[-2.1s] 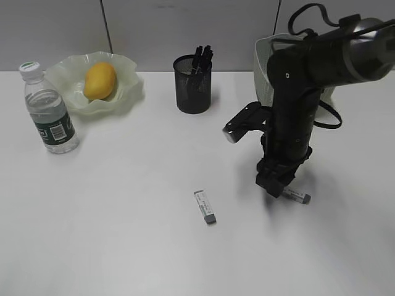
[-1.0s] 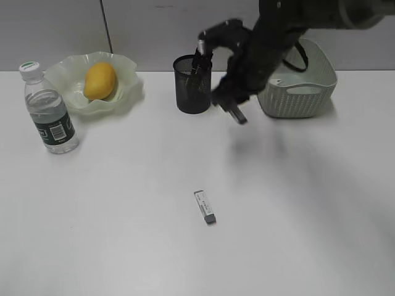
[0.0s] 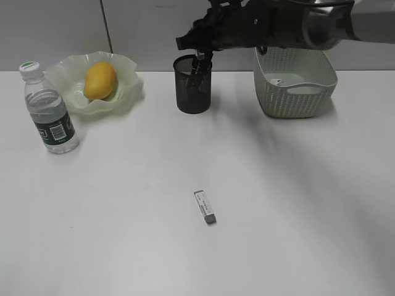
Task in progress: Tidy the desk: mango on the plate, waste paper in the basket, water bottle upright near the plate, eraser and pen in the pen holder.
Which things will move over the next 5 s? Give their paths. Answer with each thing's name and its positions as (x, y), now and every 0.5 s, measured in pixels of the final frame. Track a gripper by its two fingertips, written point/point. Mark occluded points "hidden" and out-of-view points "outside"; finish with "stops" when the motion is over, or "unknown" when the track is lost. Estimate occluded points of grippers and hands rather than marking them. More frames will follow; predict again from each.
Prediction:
grey and white eraser: (196, 63) (195, 76) hidden hidden hidden hidden hidden hidden hidden hidden hidden
robot's left gripper: outside outside outside outside outside outside outside outside (57, 102)/(87, 100) (158, 149)/(188, 153) (180, 182)/(209, 183)
robot's right gripper: (196, 38)/(203, 36) (194, 53)/(205, 51) (194, 68)/(210, 63) (257, 74)/(277, 64) (303, 85)/(326, 74) outside outside stops

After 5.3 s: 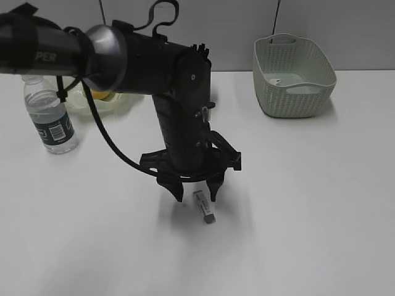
grey and white eraser: (205, 207) (205, 207) (195, 207) (193, 179) (194, 88) (191, 55) (189, 61) (188, 69) (187, 78) stops
robot's left gripper: (183, 196)/(212, 196) (185, 203)/(213, 202) (187, 205)/(200, 205) (188, 184)/(198, 186) (205, 60)/(214, 61) (187, 38)/(196, 38) (187, 55)/(199, 56) (179, 61)/(195, 62) (162, 60)/(191, 62) (149, 24)/(180, 26) (27, 79)/(62, 89)

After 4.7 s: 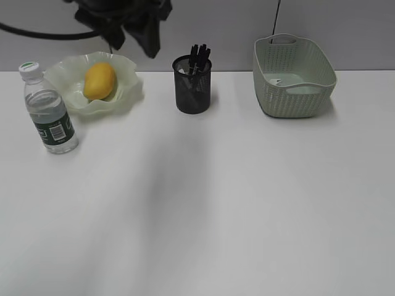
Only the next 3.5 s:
robot's left gripper: (118, 46)/(149, 53) outside/(9, 106) outside stops

